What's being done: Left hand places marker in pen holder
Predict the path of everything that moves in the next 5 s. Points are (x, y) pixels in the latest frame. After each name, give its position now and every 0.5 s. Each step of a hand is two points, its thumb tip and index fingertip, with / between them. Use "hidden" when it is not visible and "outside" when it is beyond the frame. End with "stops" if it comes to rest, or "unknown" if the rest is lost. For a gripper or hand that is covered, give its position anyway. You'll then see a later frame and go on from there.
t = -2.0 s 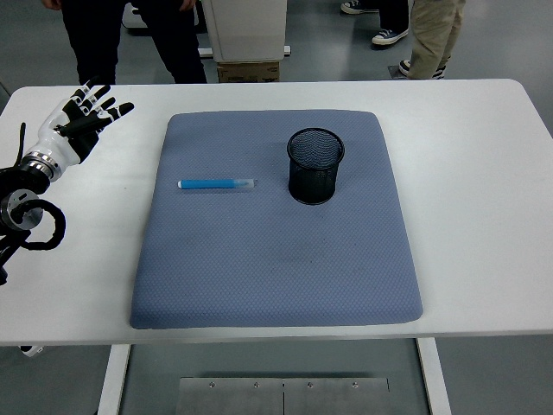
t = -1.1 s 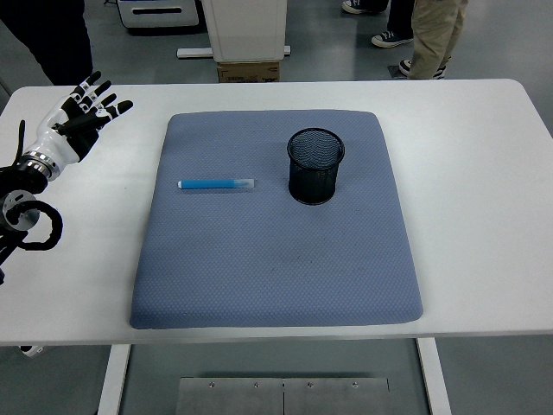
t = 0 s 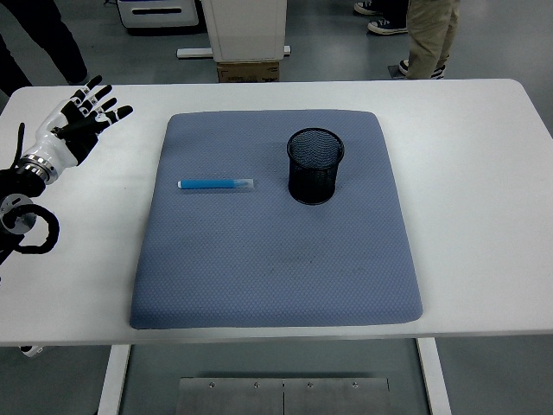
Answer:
black and white five-fingered robot hand: (131, 109)/(100, 77) (168, 113)/(144, 73) (186, 133)/(176, 78) (184, 157)/(191, 97) (200, 191)/(232, 136) (201, 205)/(241, 156) (199, 209)/(242, 162) (192, 207)/(240, 165) (199, 206)/(247, 168) (200, 205)/(243, 173) (200, 199)/(235, 177)

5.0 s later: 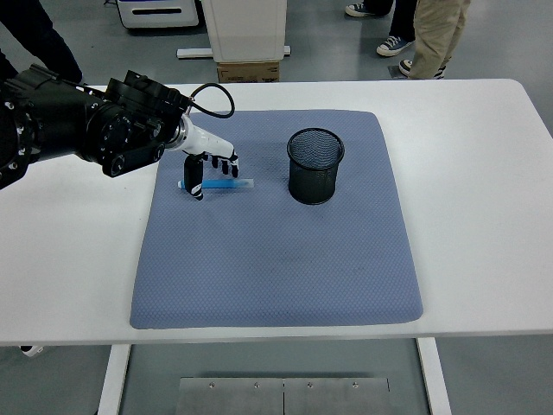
blue marker with translucent cap: (216, 184) (216, 187) (214, 191) (214, 193) (215, 194) (219, 189) (218, 181) (220, 191) (220, 193) (223, 189) (236, 175)
black and white five-fingered robot hand: (200, 199)/(235, 176) (211, 200)/(237, 182) (214, 198)/(232, 190) (214, 199)/(231, 192) (214, 200)/(230, 195) (218, 198)/(234, 191) (223, 191)/(240, 182) (220, 197)/(238, 191) (219, 197)/(235, 193) (221, 194)/(237, 191) (235, 179)/(251, 176)

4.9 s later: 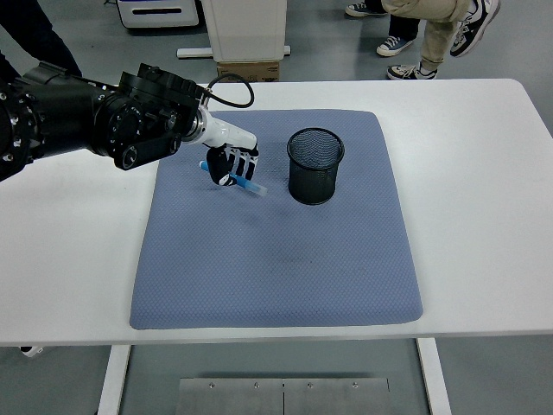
blue marker with translucent cap: (233, 178) (252, 158) (272, 133) (301, 130) (329, 131) (343, 134) (348, 133) (311, 168) (321, 164) stops
black and white five-fingered robot hand: (232, 182)/(248, 180) (250, 162)/(266, 159) (271, 137)/(288, 134) (298, 134)/(317, 129) (325, 134)/(345, 127) (337, 138)/(357, 126) (341, 136)/(362, 122) (338, 141)/(361, 65) (314, 95)/(313, 15) (227, 80)/(201, 28) (187, 82)/(162, 42)

